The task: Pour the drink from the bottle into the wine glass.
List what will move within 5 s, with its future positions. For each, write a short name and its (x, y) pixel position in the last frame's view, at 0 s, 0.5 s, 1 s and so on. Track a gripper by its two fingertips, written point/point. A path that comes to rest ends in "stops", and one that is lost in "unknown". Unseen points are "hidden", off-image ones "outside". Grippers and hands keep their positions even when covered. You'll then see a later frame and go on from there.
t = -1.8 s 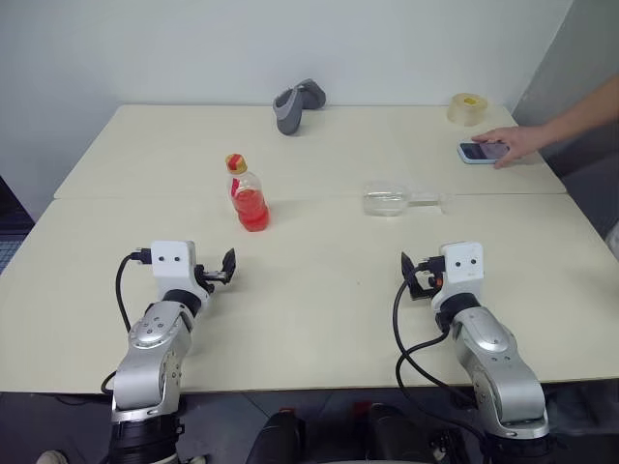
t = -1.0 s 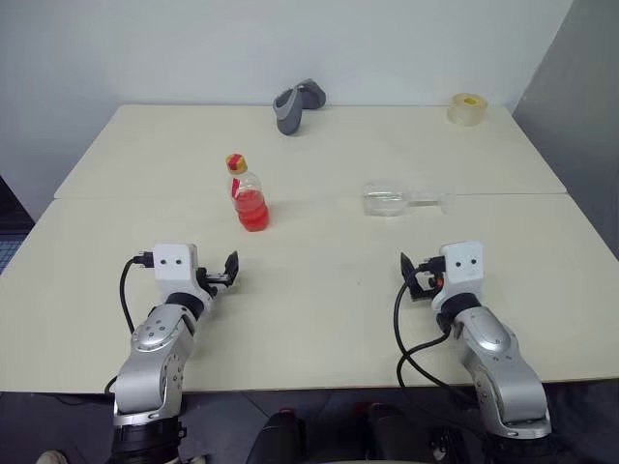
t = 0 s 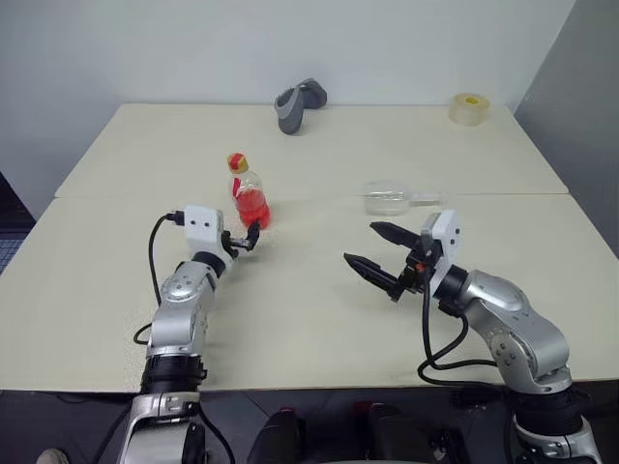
plastic bottle of red drink: (248, 196) (248, 196) (253, 196) (277, 196) (310, 192) (321, 192) (327, 193) (325, 194) (321, 193) (318, 198) (316, 201)
yellow and red bottle cap: (236, 163) (236, 163) (244, 164) (274, 164) (312, 157) (324, 155) (329, 156) (324, 156) (320, 154) (317, 159) (314, 163)
left gripper: (206, 217)/(258, 218) (219, 197)/(271, 199) (233, 187)/(275, 190) (266, 183)/(296, 194) (313, 179)/(335, 196) (328, 180)/(347, 197) (336, 182)/(353, 200) (336, 184)/(352, 202) (337, 183)/(352, 202) (332, 187)/(348, 206) (328, 190)/(345, 209)
right gripper: (343, 253)/(369, 224) (345, 248)/(372, 218) (347, 244)/(375, 214) (338, 204)/(369, 177) (318, 166)/(346, 140) (315, 157)/(335, 138) (316, 147)/(327, 136) (323, 139)/(331, 130) (323, 140)/(335, 127) (305, 151)/(316, 133) (292, 156)/(304, 135)

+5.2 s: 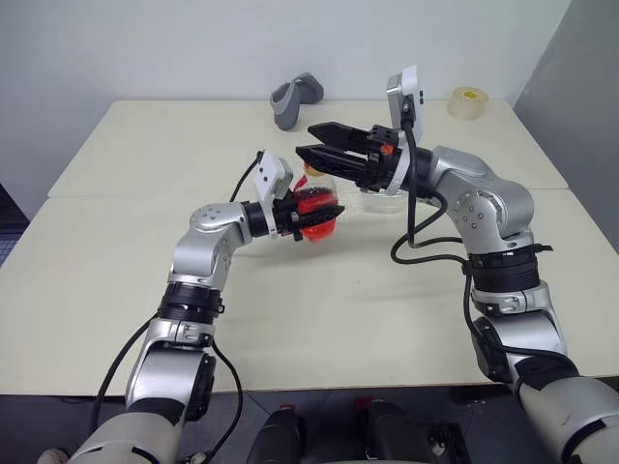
plastic bottle of red drink: (316, 199) (317, 195) (314, 199) (308, 210) (301, 220) (298, 216) (299, 193) (309, 186) (309, 190) (306, 205) (303, 220)
yellow and red bottle cap: (314, 161) (316, 156) (314, 159) (304, 167) (295, 175) (290, 168) (292, 147) (306, 141) (304, 144) (297, 156) (291, 167)
left gripper: (329, 188)/(345, 207) (330, 185)/(346, 203) (330, 190)/(346, 209) (326, 202)/(342, 223) (323, 215)/(338, 237) (318, 207)/(333, 228) (314, 182)/(330, 200) (324, 177)/(339, 194) (324, 181)/(340, 198) (327, 198)/(341, 219) (327, 214)/(341, 236)
right gripper: (295, 149)/(308, 129) (296, 154)/(309, 134) (294, 161)/(304, 143) (285, 169)/(288, 151) (276, 178)/(272, 160) (293, 190)/(292, 155) (280, 159)/(300, 125) (274, 136)/(300, 106) (280, 139)/(292, 122) (275, 154)/(276, 134) (271, 170)/(263, 147)

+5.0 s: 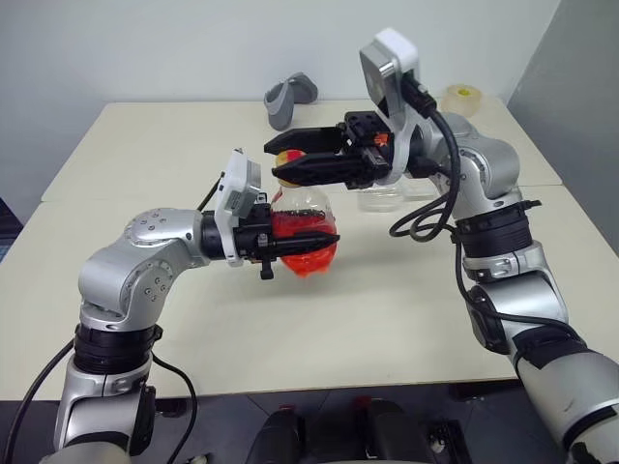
plastic bottle of red drink: (303, 220) (300, 221) (301, 205) (312, 200) stops
yellow and red bottle cap: (291, 168) (291, 171) (293, 158) (307, 155) (307, 154) stops
left gripper: (327, 215)/(340, 237) (321, 214)/(336, 236) (317, 195)/(333, 214) (327, 191)/(343, 210) stops
right gripper: (271, 171)/(263, 148) (295, 192)/(292, 145) (281, 152)/(305, 110) (265, 148)/(294, 112) (285, 151)/(312, 110) (332, 174)/(352, 141) (337, 167)/(358, 134) (349, 162)/(371, 128) (323, 161)/(343, 128) (290, 149)/(307, 121) (288, 148)/(296, 130)

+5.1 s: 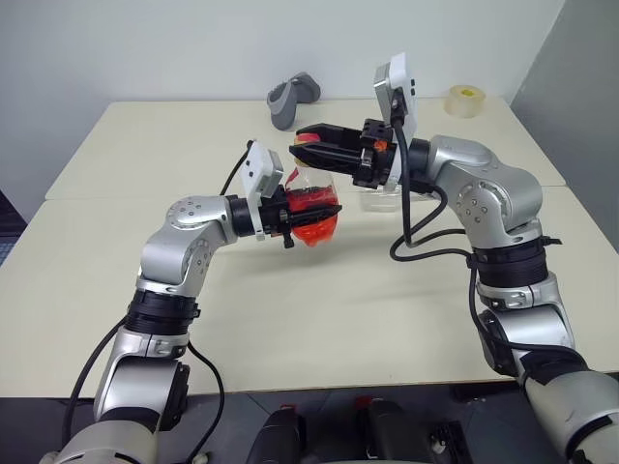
plastic bottle of red drink: (311, 195) (312, 211) (313, 216) (312, 223) (313, 235) (321, 228) (326, 217) (309, 196) (216, 163) (192, 190) (197, 204)
yellow and red bottle cap: (308, 149) (309, 166) (309, 172) (322, 153) (369, 173) (412, 246) (423, 255) (423, 255) hidden hidden hidden
left gripper: (327, 188)/(342, 207) (332, 205)/(345, 227) (335, 212)/(347, 235) (332, 219)/(345, 241) (332, 230)/(345, 252) (340, 222)/(353, 244) (344, 210)/(358, 231) (322, 188)/(339, 207) (200, 158)/(237, 160) (174, 183)/(211, 184) (171, 197)/(221, 198)
right gripper: (288, 148)/(295, 131) (292, 169)/(293, 150) (293, 178)/(290, 156) (304, 160)/(304, 139) (352, 177)/(359, 162) (399, 243)/(414, 236) (407, 250)/(428, 244) (374, 238)/(411, 224) (299, 227)/(323, 189) (284, 228)/(310, 191) (285, 227)/(312, 190)

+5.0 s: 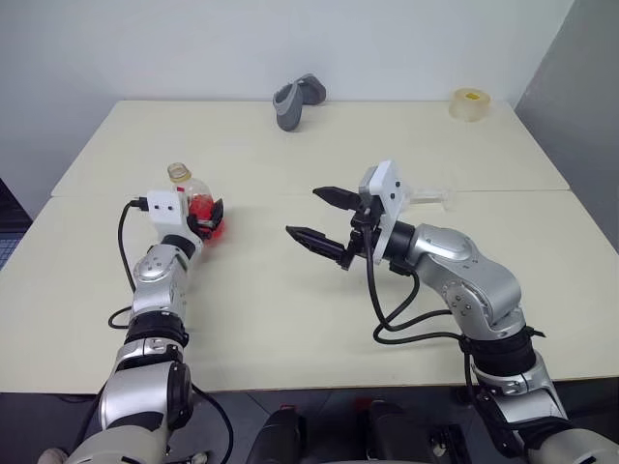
clear wine glass: (403, 198) (403, 198) (403, 198) (403, 198) (403, 198) (403, 198) (403, 198) (403, 198) (399, 192) (399, 187) (395, 186)
left gripper: (171, 197)/(221, 198) (161, 219)/(216, 220) (185, 228)/(232, 236) (251, 211)/(282, 232) (298, 206)/(324, 233) (345, 201)/(367, 234) (345, 199)/(368, 230) (341, 198)/(366, 229) (338, 197)/(364, 226) (332, 190)/(359, 219) (329, 192)/(356, 221)
right gripper: (285, 227)/(312, 190) (290, 224)/(317, 189) (324, 222)/(351, 188) (378, 220)/(402, 185) (401, 218)/(415, 182) (425, 216)/(427, 179) (425, 211)/(428, 174) (425, 208)/(428, 172) (422, 194)/(424, 180) (421, 193)/(423, 185) (417, 193)/(418, 185)

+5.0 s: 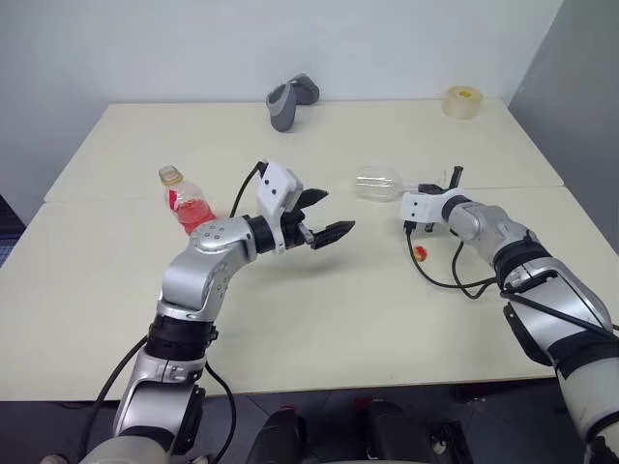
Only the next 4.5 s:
clear wine glass: (395, 186) (354, 199) (361, 203) (363, 204) (361, 204) (360, 204) (347, 200) (309, 176) (305, 171) (305, 188)
left gripper: (329, 192)/(356, 221) (309, 202)/(335, 231) (309, 207)/(335, 235) (309, 209)/(335, 238) (310, 208)/(335, 237) (309, 209)/(333, 238) (292, 212)/(319, 240) (232, 224)/(266, 243) (215, 247)/(253, 261) (215, 241)/(253, 255)
right gripper: (417, 193)/(418, 185) (380, 203)/(380, 194) (386, 217)/(385, 199) (390, 226)/(390, 196) (385, 219)/(386, 195) (377, 211)/(378, 194) (360, 205)/(363, 194) (317, 196)/(326, 192) (303, 198)/(316, 195) (305, 212)/(317, 208)

